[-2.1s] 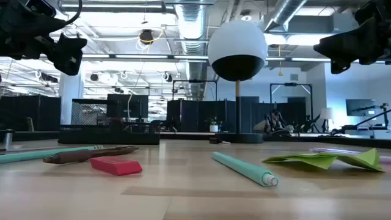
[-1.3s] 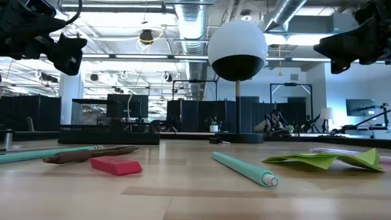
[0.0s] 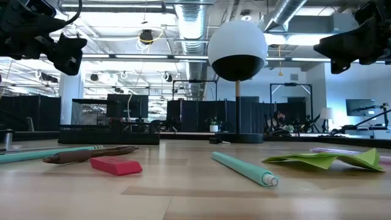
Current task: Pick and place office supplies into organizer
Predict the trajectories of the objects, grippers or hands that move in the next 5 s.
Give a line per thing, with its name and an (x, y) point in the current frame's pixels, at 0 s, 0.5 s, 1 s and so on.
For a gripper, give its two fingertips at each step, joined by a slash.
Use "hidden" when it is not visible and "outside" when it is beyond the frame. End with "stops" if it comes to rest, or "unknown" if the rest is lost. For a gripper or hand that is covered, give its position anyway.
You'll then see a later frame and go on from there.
robot's left gripper: (84, 43)/(63, 27) (84, 43)/(63, 27) (84, 43)/(63, 27) (84, 42)/(63, 26) (87, 48)/(70, 29) (93, 27)/(75, 5) outside (143, 30)/(136, 1) (84, 101)/(86, 81) (69, 160)/(82, 152) (82, 140)/(96, 126)
robot's right gripper: (318, 44)/(313, 48) (318, 44)/(313, 48) (318, 44)/(313, 48) (318, 44)/(313, 48) (318, 44)/(313, 48) (318, 44)/(313, 48) (319, 17)/(315, 22) (313, 28)/(310, 32) (312, 33)/(309, 36) (311, 48)/(308, 52) (311, 48)/(308, 52)

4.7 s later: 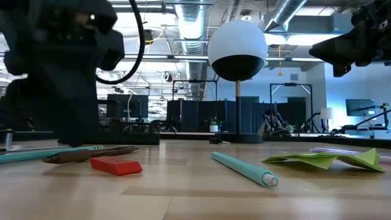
brown pen: (90, 155) (90, 155) (90, 155) (90, 154) (93, 146) (106, 116) (120, 86) (127, 68) (87, 81) (74, 82) (67, 119)
robot's left gripper: (80, 147)/(94, 135) (72, 144)/(86, 133) (70, 160)/(83, 151) (67, 172)/(79, 168) (64, 173)/(68, 173) (76, 165)/(77, 165) (85, 58)/(85, 59) (111, 66)/(112, 67) (72, 66)/(72, 66) (60, 69)/(60, 69) (72, 67)/(72, 67)

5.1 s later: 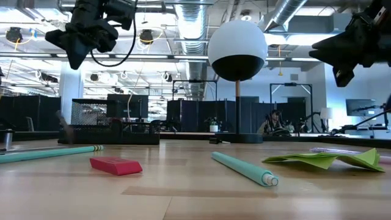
brown pen: (65, 126) (36, 144) stops
robot's left gripper: (72, 68)/(72, 68) (96, 64)/(96, 64) (78, 80)/(78, 80) (70, 93)/(70, 93) (112, 55)/(112, 55) (127, 64)/(127, 64) (121, 70)/(121, 70) (120, 71)/(120, 71) stops
robot's right gripper: (311, 48)/(308, 54) (311, 48)/(308, 54) (312, 47)/(309, 54) (318, 34)/(314, 41) (310, 3)/(304, 10) (285, 73)/(282, 79) (323, 89)/(324, 93) (342, 124)/(346, 124) (352, 157)/(356, 156) (339, 165)/(345, 165) (335, 170)/(337, 169)

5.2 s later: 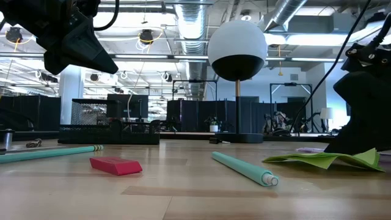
lavender pen: (345, 154) (297, 114) (250, 75) (175, 38) (120, 38) (111, 60) (105, 76) (101, 79) (98, 78) (99, 54) (99, 29)
robot's left gripper: (117, 72)/(117, 72) (117, 72)/(117, 72) (123, 60)/(123, 60) outside outside outside outside outside outside outside outside
robot's right gripper: (334, 170)/(336, 170) (292, 155)/(294, 155) (238, 88)/(240, 88) (156, 35)/(157, 37) (102, 20)/(104, 21) (108, 55)/(109, 56) (97, 65)/(98, 66) (94, 70)/(95, 71) (89, 69)/(91, 70) (96, 28)/(96, 30) (98, 1)/(98, 3)

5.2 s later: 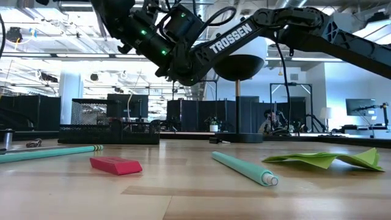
lavender pen: (100, 19) (92, 21) (85, 23) (76, 51) (71, 67) (75, 66) (94, 71) (109, 79) (109, 97) (105, 113) (105, 113)
robot's left gripper: outside (106, 5)/(108, 4) (101, 7)/(102, 7) (85, 27)/(86, 26) (84, 48)/(85, 48) (86, 47)/(87, 47) (103, 43)/(104, 42) (121, 61)/(122, 61) (122, 79)/(128, 79) (129, 43)/(136, 42) (119, 14)/(123, 8)
robot's right gripper: outside outside/(96, 1) (100, 0)/(101, 5) outside (75, 10)/(75, 11) outside outside outside outside outside outside

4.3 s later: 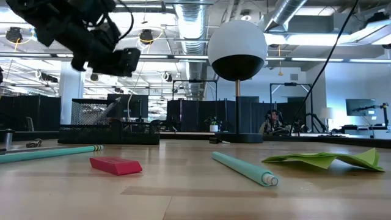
teal pencil with gold band: (48, 153) (48, 153) (48, 153) (48, 153) (48, 153) (49, 154) (51, 155) (53, 155) (58, 157) (59, 155) (57, 150)
robot's left gripper: (125, 74)/(132, 74) outside (107, 38)/(111, 32) (84, 50)/(85, 40) (81, 103)/(82, 94) (87, 126)/(90, 121) (91, 139)/(97, 137) (99, 161)/(108, 159) (103, 161)/(113, 161) (100, 160)/(103, 161) (113, 145)/(113, 145)
robot's right gripper: outside outside (263, 18)/(262, 21) (273, 33)/(271, 36) (251, 66)/(249, 70) (224, 66)/(223, 71) (220, 68)/(219, 73) (225, 77)/(224, 81) stops

